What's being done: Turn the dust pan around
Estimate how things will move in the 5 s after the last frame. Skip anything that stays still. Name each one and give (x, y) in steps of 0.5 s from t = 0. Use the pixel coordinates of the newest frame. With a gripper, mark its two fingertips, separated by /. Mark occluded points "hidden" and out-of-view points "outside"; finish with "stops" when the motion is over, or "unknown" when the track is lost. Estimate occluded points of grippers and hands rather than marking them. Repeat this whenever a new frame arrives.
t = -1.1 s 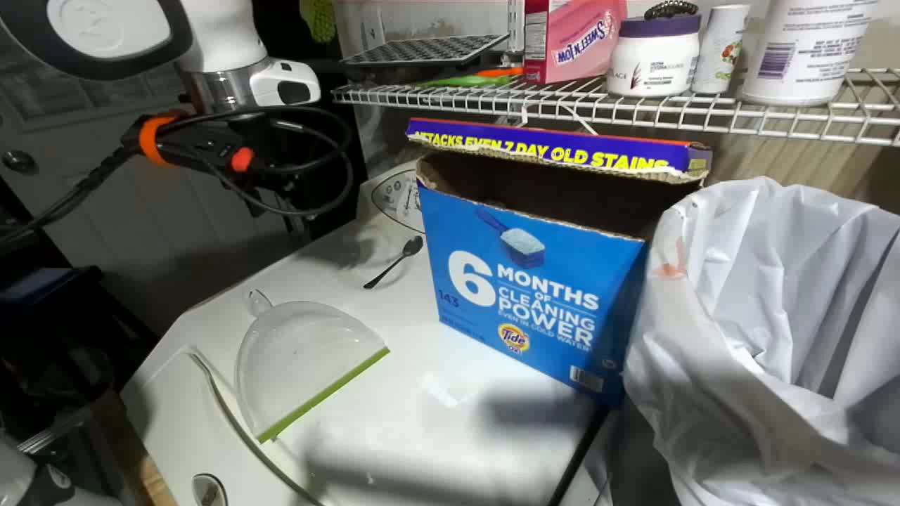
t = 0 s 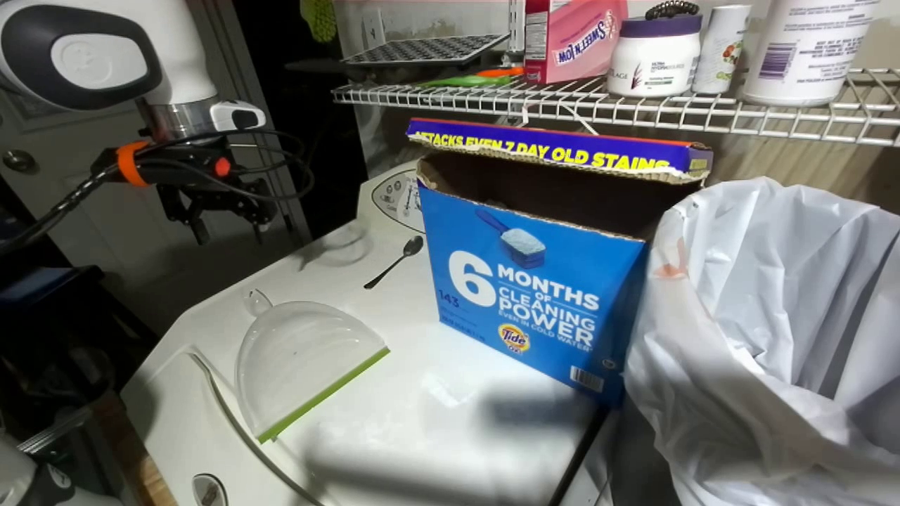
clear dust pan with green edge: (302, 364) (302, 364) (302, 364) (302, 364) (302, 364) (302, 364) (302, 364) (301, 363) (302, 358) (307, 347) (323, 315)
gripper: (263, 244)/(209, 243) (255, 259)/(199, 272) (251, 267)/(195, 280) (243, 288)/(186, 301) (243, 300)/(187, 312) (259, 296)/(207, 312) (273, 298)/(224, 315) (271, 308)/(241, 318) (280, 302)/(258, 309) (300, 269)/(280, 275) (305, 228)/(284, 234)

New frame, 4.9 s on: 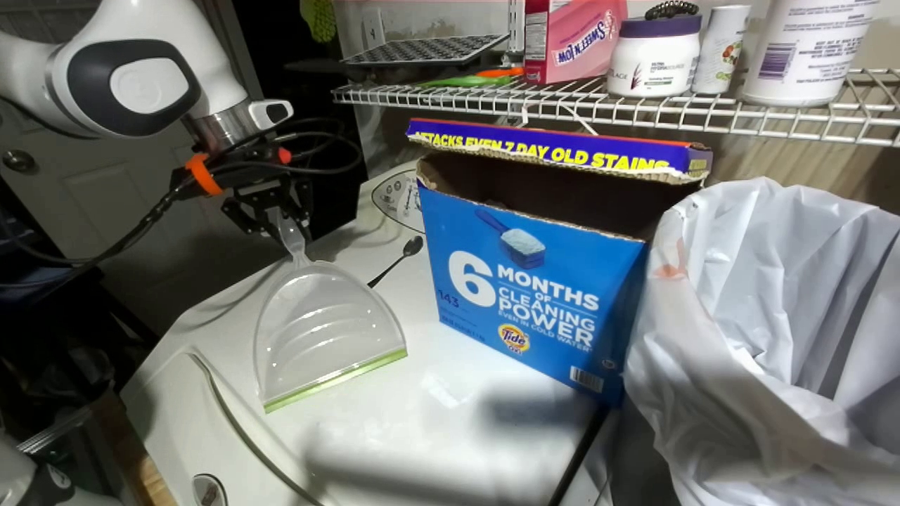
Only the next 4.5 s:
clear dust pan with green edge: (323, 322) (323, 296) (322, 266) (305, 252) (290, 257) (290, 260) (298, 264) (305, 269) (311, 273) (312, 271)
gripper: (307, 239)/(285, 245) (297, 207)/(274, 213) (288, 180)/(264, 186) (274, 170)/(248, 176) (263, 182)/(235, 186) (276, 210)/(247, 211) (296, 263)/(268, 260) (306, 307)/(280, 302) (313, 332)/(289, 326) (342, 306)/(289, 303)

